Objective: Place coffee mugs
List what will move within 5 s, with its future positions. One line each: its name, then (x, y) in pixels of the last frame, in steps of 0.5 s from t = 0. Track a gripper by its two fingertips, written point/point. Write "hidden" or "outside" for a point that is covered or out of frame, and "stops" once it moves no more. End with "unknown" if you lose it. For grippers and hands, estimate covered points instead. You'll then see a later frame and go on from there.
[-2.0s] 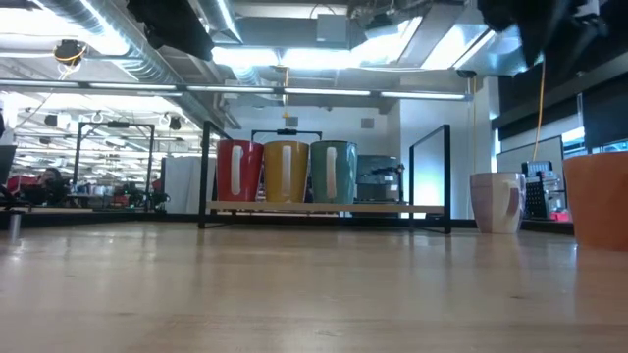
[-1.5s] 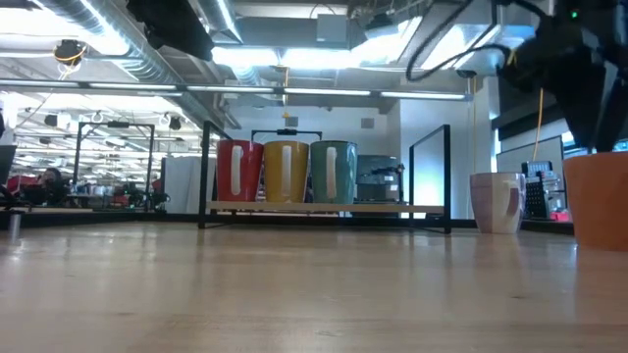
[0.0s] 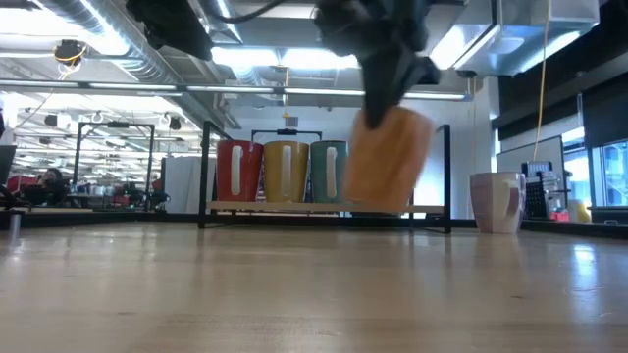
orange faceted mug: (389, 160) (358, 189) (350, 194) (350, 194) (350, 194) (348, 194) (346, 194) (339, 187) (324, 169) (314, 157) (319, 172)
robot's left gripper: (212, 57)/(212, 49) (212, 57)/(212, 48) (213, 56)/(213, 47) (252, 68)/(258, 52) (307, 79)/(321, 56) (312, 123)/(330, 110) (310, 190)/(331, 185) (318, 193)/(319, 193) (320, 136)/(321, 135) (318, 166)/(319, 165) (318, 187)/(319, 187)
robot's right gripper: (374, 128)/(374, 128) (345, 155)/(347, 156) (319, 106)/(332, 117) (427, 44)/(427, 59) (520, 70)/(511, 90) (510, 75)/(501, 90) (506, 85)/(499, 97) (505, 87)/(498, 98) (505, 88)/(499, 98) (507, 90)/(500, 100) (508, 93)/(502, 102)

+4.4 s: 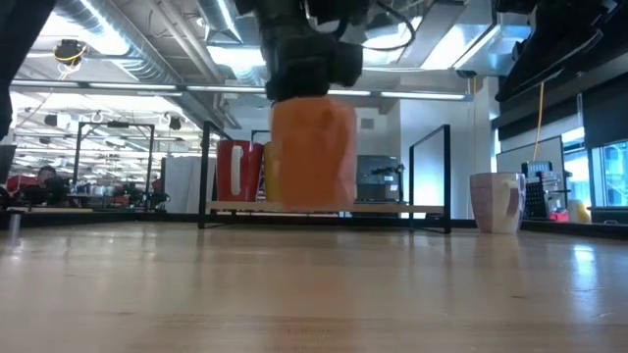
orange faceted mug: (313, 154) (318, 169) (324, 184) (327, 193) stops
robot's left gripper: (315, 159)/(316, 158) (313, 185)/(313, 184) (314, 180)/(316, 177) (298, 113)/(301, 113) (260, 146)/(264, 148) (247, 147)/(250, 150) (235, 146)/(237, 149) (253, 143)/(256, 146) (240, 153)/(241, 157) (230, 151)/(231, 155) (287, 129)/(290, 130)
robot's right gripper: (505, 88)/(499, 99) (508, 93)/(502, 102) (510, 94)/(503, 103) (513, 97)/(506, 105) (513, 99)/(506, 106) stops

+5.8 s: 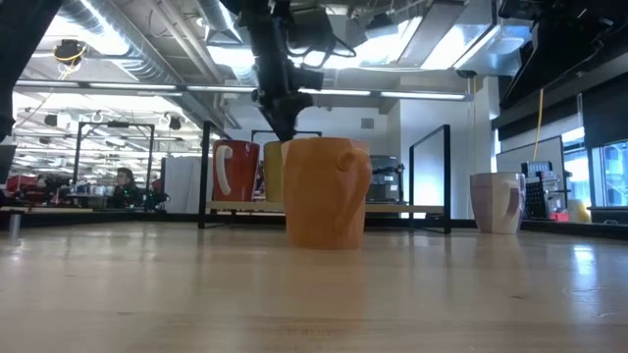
robot's left gripper: (287, 143)/(290, 146) (295, 141)/(298, 144) (283, 146)/(286, 148) (290, 130)/(294, 132) (352, 106)/(358, 104) (336, 131)/(343, 131) (332, 138)/(338, 137) (321, 143)/(327, 143) (312, 145)/(318, 146) (328, 107)/(334, 106) (353, 60)/(359, 56)
robot's right gripper: (509, 101)/(503, 106) (506, 100)/(500, 105) (506, 100)/(501, 105) (506, 100)/(500, 105) (505, 99)/(499, 104) (504, 100)/(499, 104) (501, 100)/(497, 103) (501, 100)/(497, 103) (501, 99)/(497, 103) (496, 97)/(494, 101) (496, 83)/(492, 94)

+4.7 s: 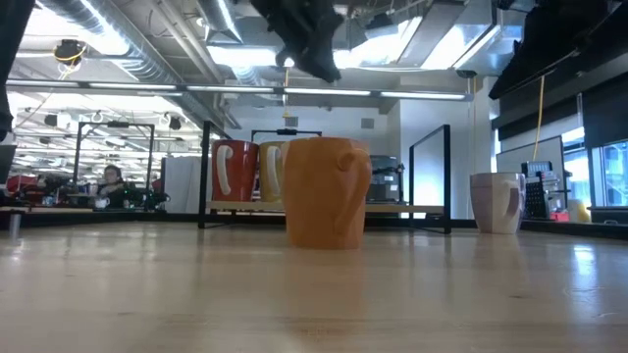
orange faceted mug: (327, 193) (327, 193) (327, 193) (327, 193) (327, 193) (321, 182) (293, 128) (268, 136) (265, 166) (262, 193) (262, 193)
robot's left gripper: (335, 81)/(341, 78) (363, 50)/(370, 43) (355, 74)/(367, 58) (334, 116)/(349, 102) (302, 184)/(318, 178) (309, 182)/(310, 182) (291, 125)/(291, 125) (279, 126)/(279, 125) (276, 178)/(275, 178) (271, 173)/(266, 172) (261, 101)/(270, 95)
robot's right gripper: (493, 91)/(491, 96) (505, 83)/(497, 97) (505, 80)/(496, 97) (509, 80)/(499, 98) (509, 81)/(499, 98) (508, 81)/(498, 98) (510, 82)/(497, 97) (511, 83)/(497, 97) (504, 82)/(494, 96) stops

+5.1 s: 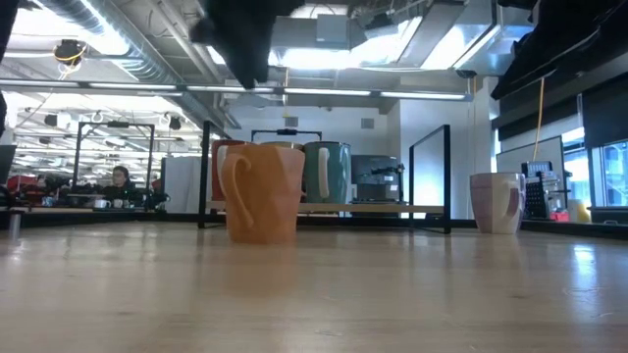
orange faceted mug: (262, 193) (262, 193) (263, 193) (264, 193) (261, 187) (257, 172) (253, 156) (248, 157) (242, 167) stops
robot's left gripper: (251, 92)/(261, 86) (202, 82)/(220, 76) (214, 146)/(232, 141) (227, 173)/(245, 168) (236, 177)/(242, 176) (223, 126)/(229, 126) (229, 133)/(234, 133) (236, 142)/(241, 142) (226, 155)/(231, 156) stops

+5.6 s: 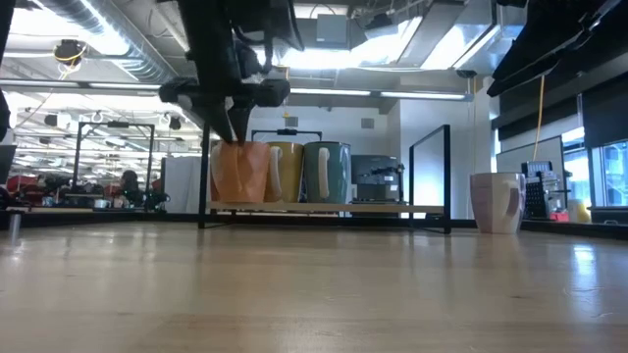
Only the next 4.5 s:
lavender mug: hidden hidden hidden hidden hidden hidden hidden hidden (626, 129) (434, 140)
robot's left gripper: (232, 144)/(241, 145) (243, 115)/(252, 116) (257, 93)/(273, 91) (251, 61)/(263, 48) (274, 34)/(279, 8) (265, 60)/(279, 26) (260, 98)/(282, 64) (258, 102)/(275, 68) (196, 58)/(198, 23) (203, 72)/(203, 46)
robot's right gripper: (493, 79)/(489, 93) (494, 79)/(490, 93) (495, 76)/(491, 91) (500, 85)/(503, 99) (548, 13)/(526, 62) outside outside outside outside (418, 123)/(418, 123)

